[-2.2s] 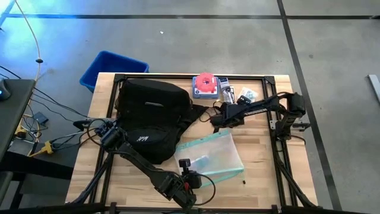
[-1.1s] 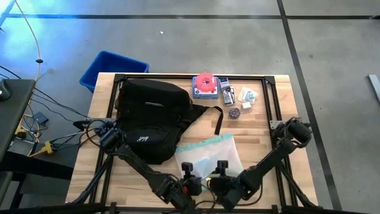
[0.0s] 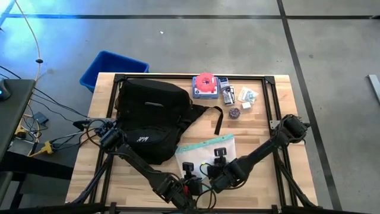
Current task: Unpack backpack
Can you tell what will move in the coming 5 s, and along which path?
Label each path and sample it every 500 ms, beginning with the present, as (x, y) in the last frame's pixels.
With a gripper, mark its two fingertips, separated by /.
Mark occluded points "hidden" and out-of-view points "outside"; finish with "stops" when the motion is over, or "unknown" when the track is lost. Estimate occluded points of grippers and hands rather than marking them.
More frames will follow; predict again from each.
pack of pastel highlighters: (210, 163) (211, 166) (219, 175) (223, 168) (226, 134) (226, 120) stops
robot's left gripper: (202, 180)/(202, 180) (200, 172)/(200, 172) (200, 169)/(200, 169) (198, 171)/(198, 171) (193, 171)/(193, 171) (193, 172)/(193, 172) (193, 172)/(193, 172) (192, 173)/(192, 173) stops
robot's right gripper: (215, 167)/(214, 163) (215, 175)/(215, 175) (223, 198)/(223, 198) (225, 169)/(225, 169) (225, 142)/(225, 142) (222, 124)/(222, 124) (217, 123)/(220, 119) (224, 147)/(226, 137) (233, 152)/(237, 143) (234, 133)/(241, 123) (233, 132)/(239, 123)

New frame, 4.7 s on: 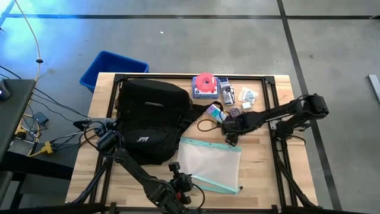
translucent zipper pouch with teal trim: (209, 165) (209, 165) (209, 165) (210, 163) (210, 160) (208, 159) (206, 158) stops
pack of pastel highlighters: (224, 119) (223, 119) (221, 143) (225, 188) (225, 200) (219, 186) (217, 183) (220, 187) (220, 187) (212, 173) (204, 159)
robot's left gripper: (192, 175)/(192, 175) (192, 175)/(192, 175) (192, 175)/(192, 175) (194, 170)/(194, 170) (199, 171)/(199, 171) (202, 174)/(202, 175) stops
robot's right gripper: (231, 135)/(236, 125) (233, 134)/(238, 126) (233, 149)/(237, 141) outside/(246, 206) (236, 204)/(239, 195) (220, 188)/(222, 179) (212, 181)/(216, 168) (226, 201)/(225, 184) outside/(239, 207) (217, 184)/(223, 171) (213, 191)/(217, 178)

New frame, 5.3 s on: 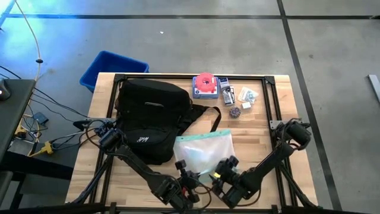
pack of pastel highlighters: (203, 158) (204, 160) (204, 160) (204, 160) (205, 156) (205, 155) (205, 150) (208, 149) stops
robot's left gripper: (200, 174)/(200, 174) (200, 175)/(200, 175) (199, 175)/(199, 175) (199, 175)/(199, 175) (199, 175)/(199, 175) (199, 175)/(199, 175) (198, 176)/(198, 176) (194, 168)/(194, 168) stops
robot's right gripper: (209, 174)/(216, 163) (209, 191)/(211, 177) (205, 178)/(209, 164) (214, 196)/(216, 182) (209, 177)/(214, 164) (206, 172)/(211, 160) (205, 171)/(210, 159) (219, 201)/(216, 185) (227, 143)/(230, 130) (239, 115)/(244, 104) (234, 113)/(238, 101)

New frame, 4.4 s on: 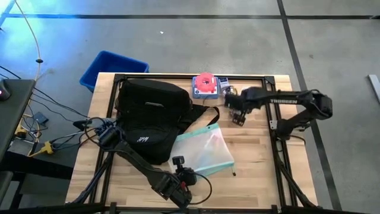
translucent zipper pouch with teal trim: (201, 152) (202, 152) (202, 151) (202, 153) (201, 156) (200, 160) stops
pack of pastel highlighters: (210, 149) (210, 148) (210, 147) (210, 149) (211, 153) (211, 158) stops
small round tub of paper clips: (235, 112) hidden hidden hidden hidden hidden (241, 122) hidden hidden hidden hidden
robot's right gripper: (239, 116)/(243, 105) (237, 113)/(241, 102) (232, 115)/(238, 103) (233, 116)/(239, 105) (231, 115)/(235, 107) (224, 116)/(230, 107) (230, 117)/(230, 116) (248, 139)/(250, 130) (249, 139)/(252, 128) (243, 134)/(250, 123) (244, 133)/(248, 127)

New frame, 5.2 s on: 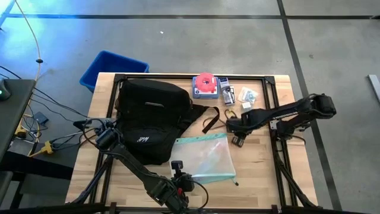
translucent zipper pouch with teal trim: (202, 160) (203, 159) (203, 159) (203, 159) (203, 159) (205, 156) (205, 151) (200, 152) stops
pack of pastel highlighters: (213, 158) (213, 156) (213, 156) (213, 156) (213, 156) (215, 154) (215, 148) stops
robot's left gripper: (191, 175)/(191, 175) (192, 174)/(192, 174) (192, 174)/(192, 174) (192, 174)/(192, 174) (192, 175)/(192, 175) (194, 171)/(194, 171) (197, 163)/(197, 163) (194, 166)/(194, 166) stops
robot's right gripper: (238, 134)/(239, 131) (226, 132)/(228, 127) (221, 128)/(228, 116) (222, 128)/(228, 117) (226, 143)/(229, 134) (224, 199)/(223, 186) (202, 177)/(202, 165) (191, 167)/(193, 153) (192, 170)/(194, 156) (198, 185)/(197, 170) (199, 184)/(198, 174)

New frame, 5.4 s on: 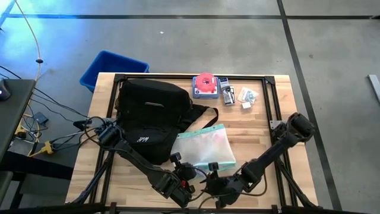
small round tub of paper clips: (199, 166) (199, 166) (199, 166) (199, 166) (198, 163) (198, 161) (197, 159) stops
robot's right gripper: (201, 190)/(200, 183) (196, 191)/(195, 186) (193, 185)/(193, 179) (193, 184)/(194, 179) (202, 184)/(202, 182) (194, 159)/(194, 159) (206, 183)/(206, 183) (232, 134)/(235, 127) (247, 114)/(246, 103) (245, 109)/(243, 98) (247, 111)/(246, 103)

